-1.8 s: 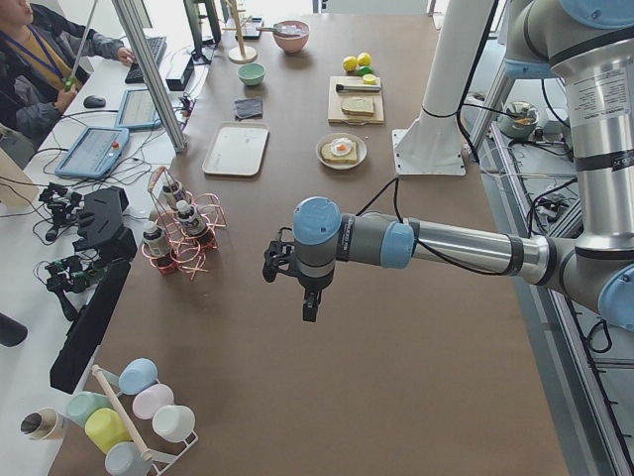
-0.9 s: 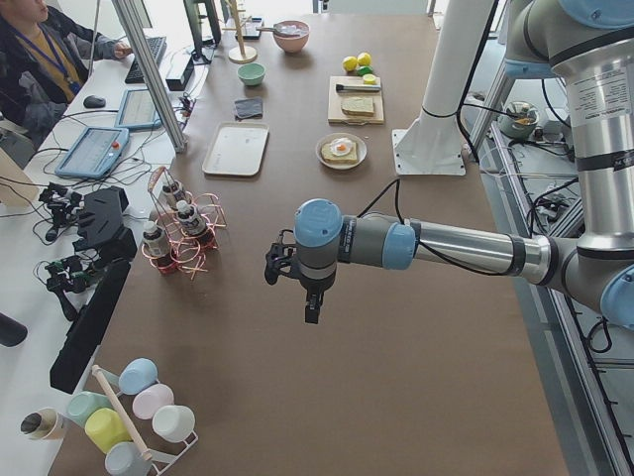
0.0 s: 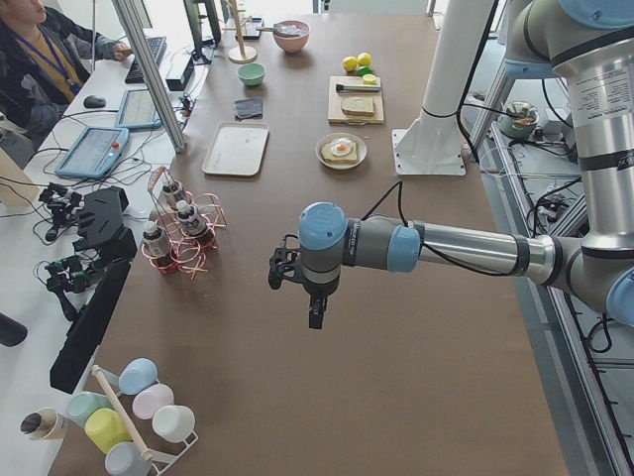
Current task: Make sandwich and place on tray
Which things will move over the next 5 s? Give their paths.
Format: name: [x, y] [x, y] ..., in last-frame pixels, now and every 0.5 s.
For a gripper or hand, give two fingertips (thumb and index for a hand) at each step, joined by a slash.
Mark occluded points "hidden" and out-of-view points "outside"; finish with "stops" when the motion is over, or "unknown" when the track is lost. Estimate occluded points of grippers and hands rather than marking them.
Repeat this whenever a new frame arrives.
robot's right gripper: [327, 10]/[323, 1] [327, 11]/[324, 2] [327, 11]/[324, 2] [327, 11]/[323, 3] [327, 13]/[323, 6] [326, 16]/[324, 9] [326, 20]/[325, 14] [325, 33]/[325, 27] [328, 51]/[330, 46] [337, 70]/[339, 64] [349, 85]/[350, 78]

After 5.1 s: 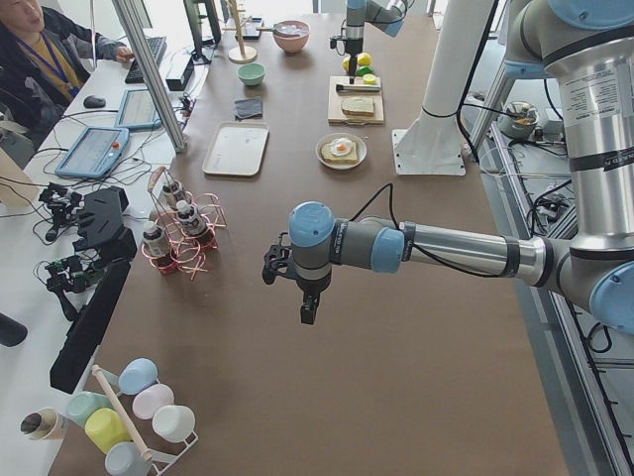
robot's right gripper: [351, 88]/[352, 82] [356, 97]/[357, 90] [355, 104]/[356, 97] [355, 105]/[356, 99] stops

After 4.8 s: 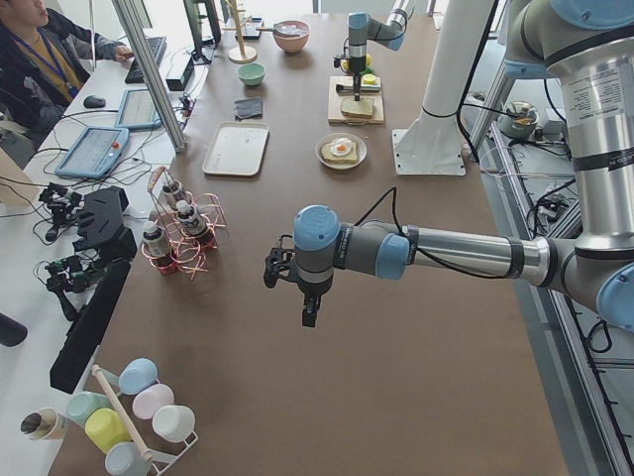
plain bread slice: [358, 108] [358, 107] [358, 106] [356, 106] [353, 106] [351, 111] [349, 115] [347, 120] [345, 124] [342, 130] [340, 134]
hand on the right: [123, 61]/[133, 56] [123, 61]/[133, 56] [123, 61]/[133, 56] [123, 61]/[133, 56] [123, 61]/[133, 56] [123, 61]/[133, 56] [123, 61]/[133, 56] [123, 61]/[133, 56] [123, 61]/[133, 56] [123, 60]/[132, 55] [110, 63]/[118, 63]
robot's right gripper: [356, 104]/[356, 104] [358, 103]/[358, 102] [356, 101]/[356, 100] [354, 100]/[354, 100] [353, 103]/[353, 102] [350, 107]/[350, 107] [348, 111]/[348, 110] [346, 115]/[346, 115] [344, 121]/[344, 121] [341, 126]/[341, 126] [338, 131]/[338, 131]

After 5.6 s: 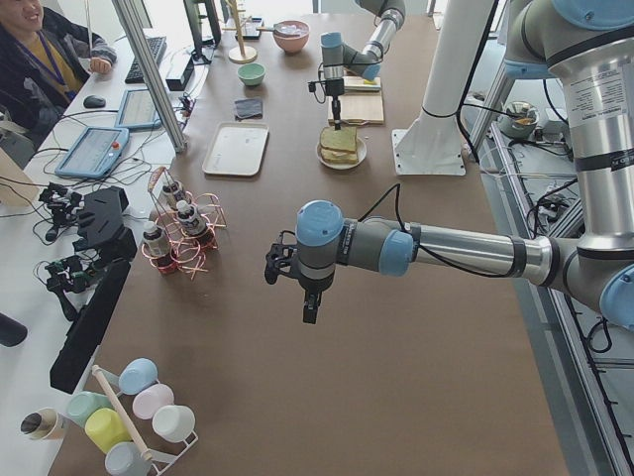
robot's left gripper: [311, 318]/[317, 285] [311, 317]/[317, 284] [311, 316]/[317, 283] [311, 316]/[318, 283] [312, 316]/[318, 283] [312, 314]/[318, 282] [308, 284]/[316, 253] [311, 243]/[318, 214] [320, 219]/[325, 192] [329, 193]/[331, 169] [337, 181]/[339, 159]
robot's right gripper: [337, 135]/[337, 135] [336, 139]/[336, 138] [338, 140]/[338, 139] [340, 142]/[340, 141] [340, 142]/[340, 141] [338, 139]/[338, 135] [330, 125]/[331, 122] [315, 98]/[318, 96] [309, 82]/[312, 79] [310, 70]/[312, 67] [314, 60]/[314, 57]

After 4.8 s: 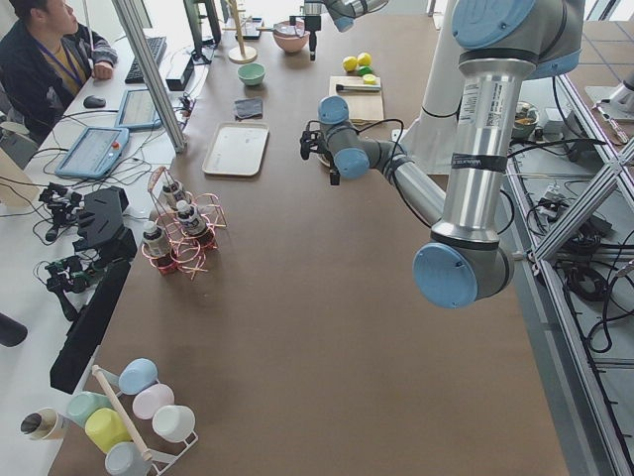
robot's left gripper: [335, 184]/[337, 161] [339, 175]/[341, 154] [342, 169]/[343, 150] [344, 169]/[344, 150] [343, 171]/[343, 154] [343, 173]/[342, 158] [342, 174]/[342, 161] [342, 174]/[342, 163] [342, 174]/[341, 164] stops
robot's right gripper: [313, 64]/[313, 61] [316, 56]/[316, 52] [319, 50]/[318, 45] [323, 44]/[322, 38] [326, 39]/[324, 34] stops

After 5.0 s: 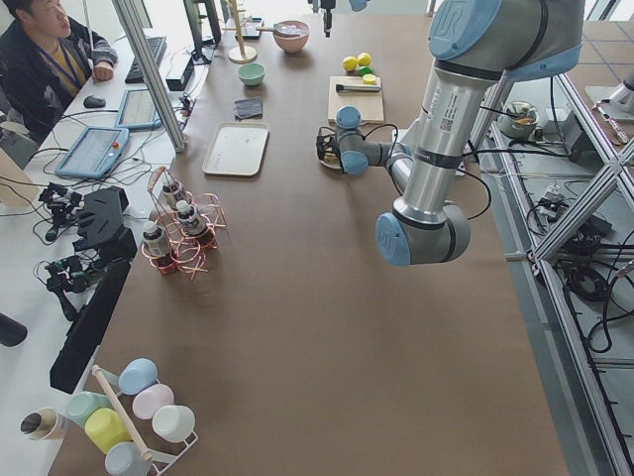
plain bread slice: [342, 147] [340, 144] [338, 140] [335, 135] [311, 130] [280, 127] [261, 131] [242, 135] [227, 138] [230, 142] [233, 146]
round white plate: [341, 152] [340, 148] [338, 144] [335, 139] [311, 134] [280, 131] [261, 135] [242, 139] [227, 142] [230, 146] [233, 150]
bread slice with fried egg: [340, 151] [339, 148] [337, 144] [334, 139] [310, 134] [279, 131] [260, 135] [241, 139] [226, 142] [229, 146] [232, 150]
robot's left gripper: [342, 170]/[341, 169] [341, 166]/[341, 166] [340, 162]/[340, 162] [337, 156]/[337, 156] [317, 154]/[317, 153] [282, 151]/[282, 150] [249, 153]/[249, 152] [237, 158]/[237, 157] [235, 159]/[235, 159] stops

